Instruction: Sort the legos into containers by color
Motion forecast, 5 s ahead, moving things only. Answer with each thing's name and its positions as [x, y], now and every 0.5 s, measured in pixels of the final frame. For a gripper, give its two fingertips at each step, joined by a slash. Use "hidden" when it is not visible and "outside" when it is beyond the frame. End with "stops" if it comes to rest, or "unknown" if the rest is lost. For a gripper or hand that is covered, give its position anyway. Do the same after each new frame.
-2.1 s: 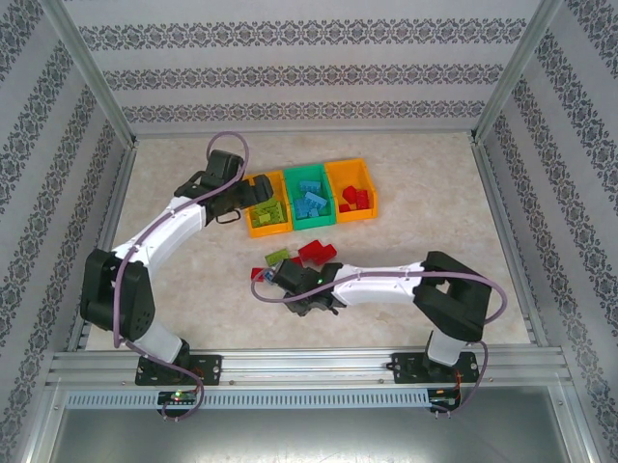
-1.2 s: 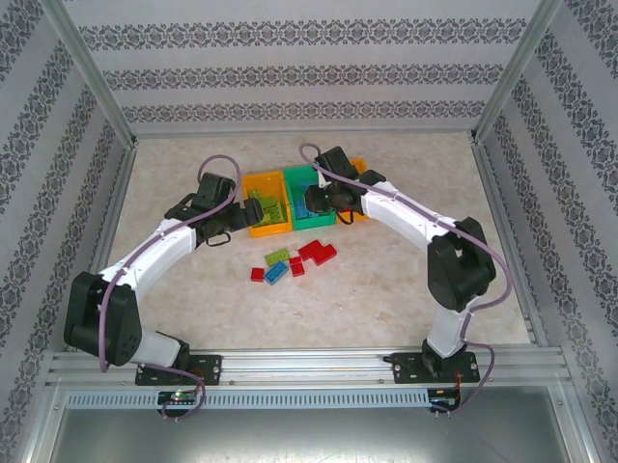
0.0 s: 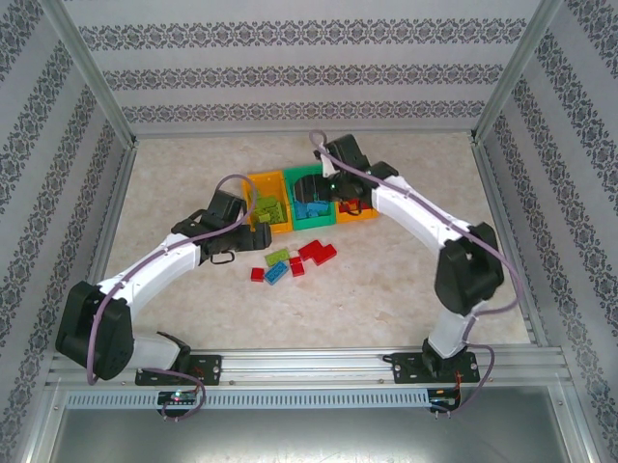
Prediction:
long red lego brick: [324, 255] [324, 255] hidden hidden hidden [351, 196] stops
robot's left gripper: [232, 239]/[265, 236] [231, 241]/[264, 238] [231, 241]/[264, 239] [228, 243]/[261, 240] [228, 242]/[261, 240] [230, 245]/[263, 243] [233, 261]/[266, 262] [233, 273]/[264, 273] [231, 274]/[262, 273] [230, 276]/[259, 274] [236, 276]/[263, 273]
robot's right gripper: [300, 193]/[326, 190] [319, 271]/[346, 255] [314, 266]/[340, 251] [316, 258]/[334, 248] [339, 216]/[360, 211] [342, 184]/[361, 187] [336, 181]/[361, 187] [335, 183]/[361, 189] [335, 188]/[362, 194] [336, 191]/[363, 197] [337, 186]/[364, 192]

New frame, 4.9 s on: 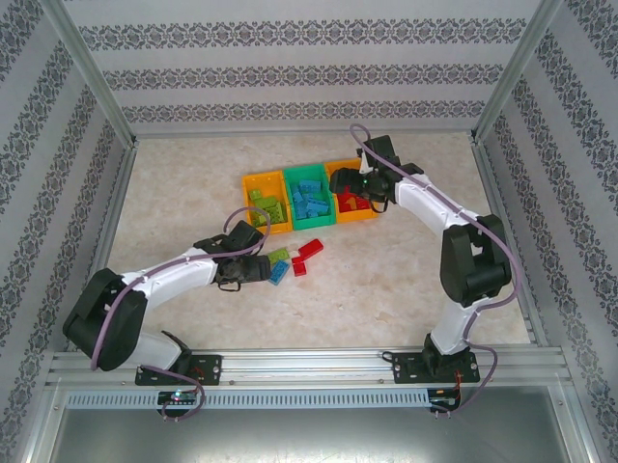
robot's left gripper: [235, 274]/[263, 271] [245, 276]/[257, 275] [271, 232]/[281, 231] [334, 173]/[343, 172] [339, 179]/[356, 176] [317, 179]/[347, 176] [277, 195]/[309, 194] [257, 196]/[290, 193] [252, 201]/[285, 199] [245, 210]/[279, 211] [238, 240]/[271, 245]
robot's right gripper: [336, 186]/[363, 191] [346, 190]/[375, 195] [366, 232]/[396, 237] [362, 264]/[393, 266] [352, 272]/[383, 270] [310, 277]/[338, 266] [292, 276]/[317, 266] [293, 277]/[310, 270] [304, 278]/[314, 274] [344, 232]/[354, 231] [349, 210]/[359, 210]

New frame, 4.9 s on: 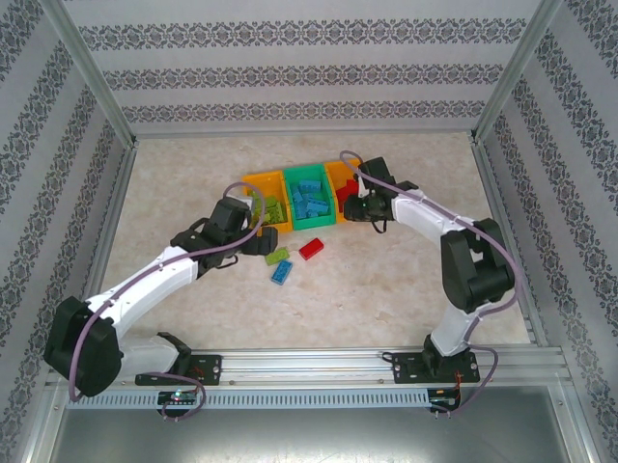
blue lego brick: [281, 272] [281, 272] [281, 272] [281, 272] hidden hidden hidden hidden [315, 200] stops
robot's left gripper: [237, 232]/[271, 236] [239, 262]/[272, 269] [254, 275]/[281, 282] [262, 274]/[287, 281] [271, 274]/[287, 278] [277, 274]/[286, 277] [290, 232]/[299, 235] [302, 184]/[311, 185] [296, 188]/[322, 188] [266, 197]/[300, 196] [240, 225]/[273, 222]
robot's right gripper: [349, 212]/[358, 213] [342, 194]/[355, 195] [343, 192]/[365, 195] [365, 207]/[390, 211] [386, 218]/[413, 226] [389, 227]/[420, 237] [387, 234]/[418, 245] [351, 253]/[383, 250] [333, 270]/[363, 260] [307, 266]/[334, 251] [299, 263]/[325, 247]

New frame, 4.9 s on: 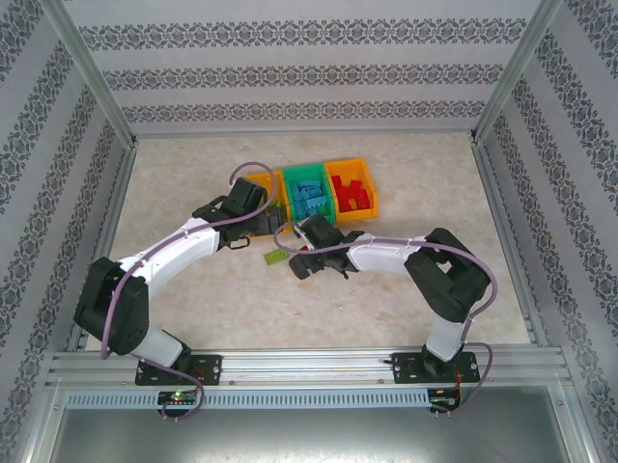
long red lego brick: [311, 249] hidden hidden hidden [350, 188] [351, 184] stops
robot's left gripper: [242, 223]/[276, 220] [237, 228]/[270, 224] [237, 229]/[270, 225] [238, 241]/[271, 236] [249, 254]/[281, 246] [257, 258]/[288, 248] [260, 260]/[291, 250] [263, 262]/[292, 255] [263, 262]/[288, 259] [259, 262]/[290, 259] [265, 262]/[289, 257]
robot's right gripper: [299, 264]/[325, 247] [299, 259]/[319, 245] [318, 236]/[336, 227] [342, 177]/[361, 178] [338, 181]/[362, 185] [340, 175]/[369, 182] [352, 194]/[383, 201] [372, 220]/[404, 226] [380, 227]/[412, 234] stops

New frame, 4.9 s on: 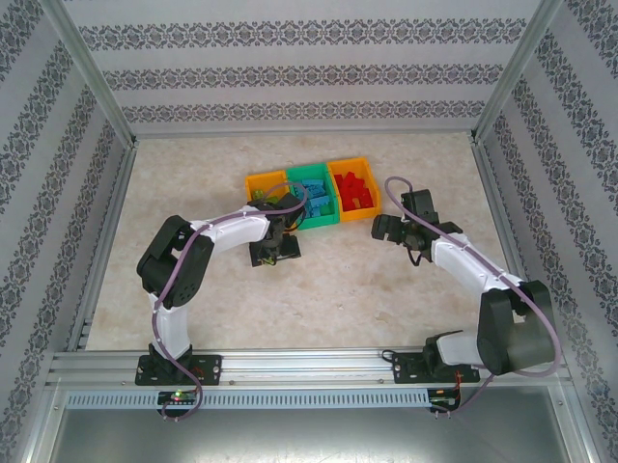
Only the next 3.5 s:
lime green lego brick: [273, 256] [274, 253] hidden [270, 200] stops
robot's left gripper: [264, 262]/[290, 257] [267, 258]/[287, 254] [265, 211]/[285, 208] [253, 198]/[285, 194] [236, 194]/[270, 193] [195, 210]/[229, 212] [177, 209]/[212, 208] [180, 225]/[212, 224]
robot's right gripper: [381, 227]/[413, 234] [384, 234]/[417, 240] [388, 236]/[421, 243] [398, 221]/[433, 223] [411, 217]/[445, 221] [406, 211]/[439, 214] stops

